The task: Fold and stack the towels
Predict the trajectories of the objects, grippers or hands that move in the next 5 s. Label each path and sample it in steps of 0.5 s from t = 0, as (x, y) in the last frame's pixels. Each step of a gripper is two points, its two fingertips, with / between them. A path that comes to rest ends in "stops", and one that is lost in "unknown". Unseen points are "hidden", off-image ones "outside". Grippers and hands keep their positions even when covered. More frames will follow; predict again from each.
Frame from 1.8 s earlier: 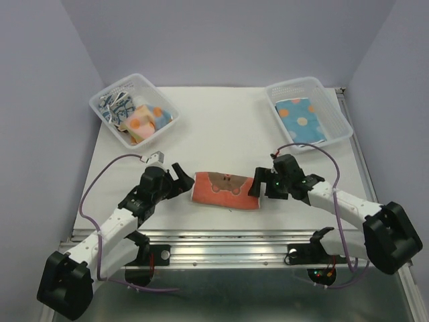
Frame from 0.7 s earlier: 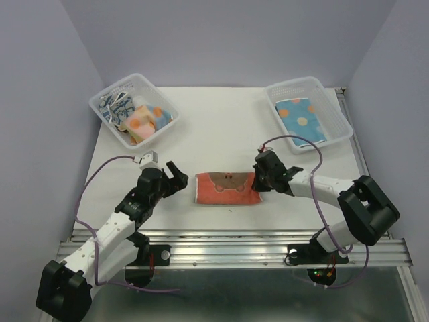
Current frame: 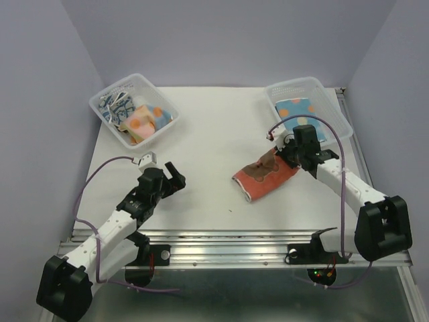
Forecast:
red bear towel: (266, 174) (298, 175) (321, 172) (324, 160) (322, 144) (317, 134) (304, 125) (301, 122) stops
robot's left gripper: (165, 185)/(183, 177) (161, 182)/(179, 173) (157, 186)/(176, 176) (156, 185)/(174, 174) (155, 185)/(174, 175) (155, 184)/(173, 173) (152, 183)/(170, 171) (152, 183)/(170, 171) (152, 181)/(170, 169) (146, 159)/(165, 146) (124, 128)/(143, 115)
robot's right gripper: (282, 157)/(282, 157) (302, 150)/(302, 150) (328, 146)/(328, 146) (324, 120)/(324, 120) (317, 109)/(317, 109) (311, 103)/(311, 103) (303, 99)/(303, 99) (301, 95)/(301, 95) (294, 104)/(303, 85) (289, 80)/(309, 64) (270, 92)/(287, 92)

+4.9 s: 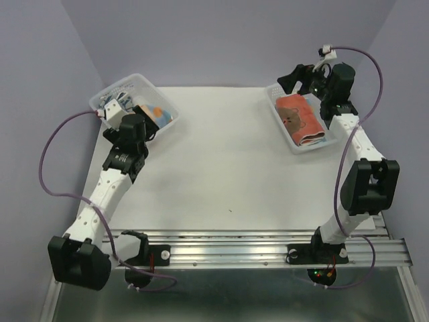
orange and pastel polka-dot towel: (145, 123) (145, 123) (145, 124) (141, 102) (181, 102) (210, 136) (209, 167) stops
robot's left gripper: (128, 135)/(147, 121) (125, 110)/(145, 102) (140, 116)/(142, 115) (133, 95)/(133, 95) (170, 80)/(170, 80) (175, 127)/(195, 117) (174, 162)/(193, 153) (158, 182)/(176, 170) (152, 179)/(169, 166) stops
robot's right gripper: (277, 78)/(294, 75) (268, 107)/(284, 116) (272, 120)/(289, 130) (273, 125)/(291, 135) (277, 131)/(295, 141) (276, 141)/(294, 150) (247, 167)/(268, 168) (237, 163)/(258, 160) (212, 143)/(230, 142) (216, 147)/(220, 147) (215, 150)/(215, 150)

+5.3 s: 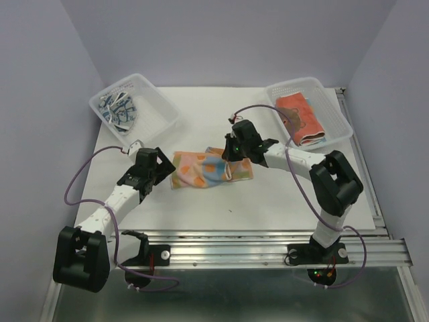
orange and pastel polka-dot towel: (211, 168) (212, 169) (211, 169) (211, 169) (211, 168) (212, 168) (218, 163) (220, 157) (222, 174) (226, 168) (229, 160)
robot's left gripper: (154, 178)/(171, 166) (164, 169)/(182, 159) (171, 159)/(188, 152) (171, 159)/(184, 152) (173, 155)/(182, 150) (179, 154)/(179, 154) (186, 147)/(186, 147) (190, 126)/(190, 126) (171, 133)/(171, 133) (196, 116)/(196, 116) (199, 105)/(199, 105)
robot's right gripper: (223, 157)/(223, 157) (228, 169)/(228, 169) (222, 160)/(222, 160) (224, 160)/(224, 160) (224, 160)/(224, 160) (224, 160)/(224, 160) (230, 144)/(230, 144) (245, 121)/(245, 121) (272, 109)/(272, 109) (254, 95)/(254, 95) (254, 99)/(254, 99)

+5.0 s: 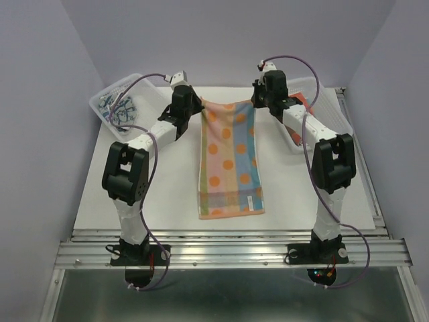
orange and pastel polka-dot towel: (229, 160) (227, 159) (227, 167) (227, 175) (227, 178) (226, 179) (225, 183) stops
robot's left gripper: (200, 101)/(200, 101) (201, 104)/(201, 104) (196, 128)/(196, 128) (198, 151)/(198, 151) (196, 168)/(196, 168) (197, 188)/(197, 188) (185, 188)/(199, 182) (187, 185)/(204, 177) (191, 207)/(203, 200) (194, 208)/(203, 203) (198, 203)/(202, 201)
robot's right gripper: (254, 98)/(254, 98) (251, 97)/(251, 97) (253, 125)/(253, 125) (253, 149)/(253, 149) (254, 169)/(254, 169) (251, 190)/(255, 190) (247, 192)/(263, 191) (241, 179)/(260, 179) (248, 194)/(267, 195) stops

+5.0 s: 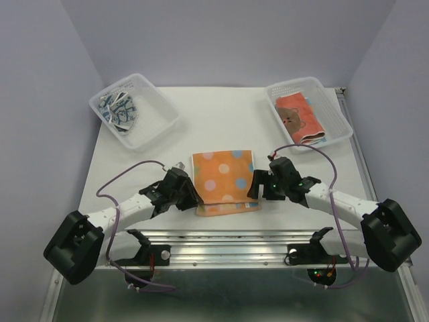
robot's right gripper: (247, 195)/(265, 196) (249, 197)/(264, 197) (248, 202)/(260, 201) (249, 202)/(260, 201) (251, 202)/(260, 201) (250, 201)/(258, 199) (248, 204)/(255, 203) (248, 201)/(255, 201) (250, 198)/(256, 199) (255, 197)/(255, 197) (256, 196)/(256, 196)

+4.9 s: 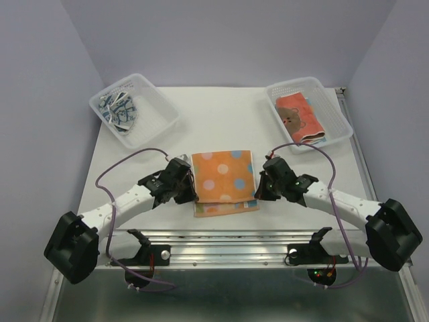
orange and pastel polka-dot towel: (225, 183) (223, 184) (223, 187) (223, 188) (223, 188) (223, 188) (223, 188) (224, 189) (225, 197) (225, 201) (226, 202)
robot's left gripper: (197, 198)/(197, 198) (195, 207)/(195, 207) (195, 217)/(197, 216) (185, 209)/(204, 202) (177, 176)/(193, 169) (185, 168)/(193, 165) (194, 165)/(194, 165) (193, 164)/(193, 164) (195, 187)/(195, 187) (194, 198)/(194, 198) (194, 209)/(197, 207)
robot's right gripper: (256, 195)/(256, 195) (255, 197)/(255, 197) (258, 205)/(258, 205) (247, 199)/(267, 199) (238, 159)/(259, 159) (240, 156)/(254, 154) (244, 157)/(245, 157) (245, 155)/(245, 155) (251, 177)/(251, 177) (253, 192)/(253, 192) (252, 196)/(256, 195)

